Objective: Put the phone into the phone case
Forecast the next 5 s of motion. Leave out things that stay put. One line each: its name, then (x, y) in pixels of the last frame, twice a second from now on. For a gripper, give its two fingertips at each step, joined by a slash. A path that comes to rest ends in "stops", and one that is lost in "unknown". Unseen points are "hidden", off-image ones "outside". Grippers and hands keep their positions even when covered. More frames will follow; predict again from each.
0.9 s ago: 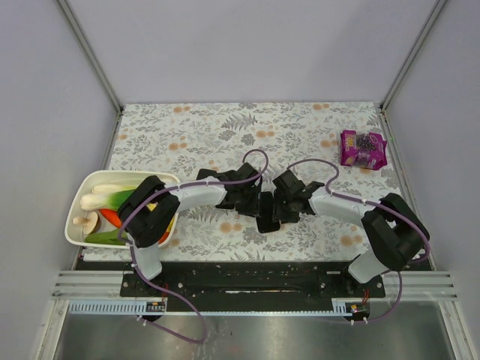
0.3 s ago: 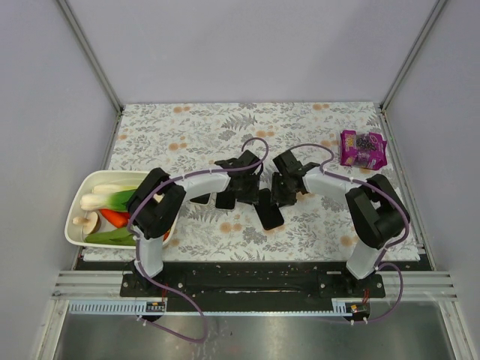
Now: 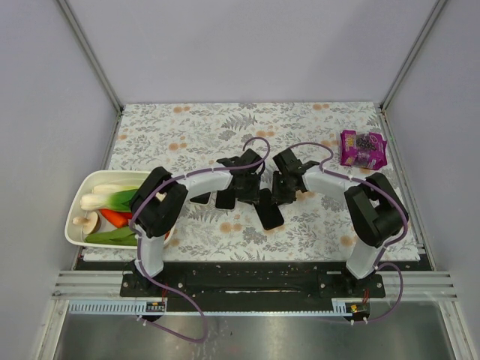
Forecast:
black phone in case: (268, 209) (266, 209) (265, 210) (263, 210) (263, 210) (263, 210) (264, 208) (261, 201) (258, 193) stops
left gripper: (257, 202)/(252, 202) (259, 202)/(253, 201) (259, 201)/(254, 200) (260, 200)/(255, 200) (273, 209)/(253, 208) (278, 214)/(251, 210) (276, 211)/(252, 208) (274, 204)/(249, 201) (271, 197)/(247, 193) (256, 195)/(243, 180) (241, 194)/(239, 166)
right gripper: (275, 204)/(272, 198) (273, 204)/(271, 198) (272, 211)/(271, 203) (269, 214)/(268, 205) (296, 205)/(281, 199) (301, 205)/(285, 199) (301, 206)/(286, 199) (301, 206)/(285, 198) (301, 206)/(284, 198) (301, 201)/(282, 192) (301, 195)/(281, 186)

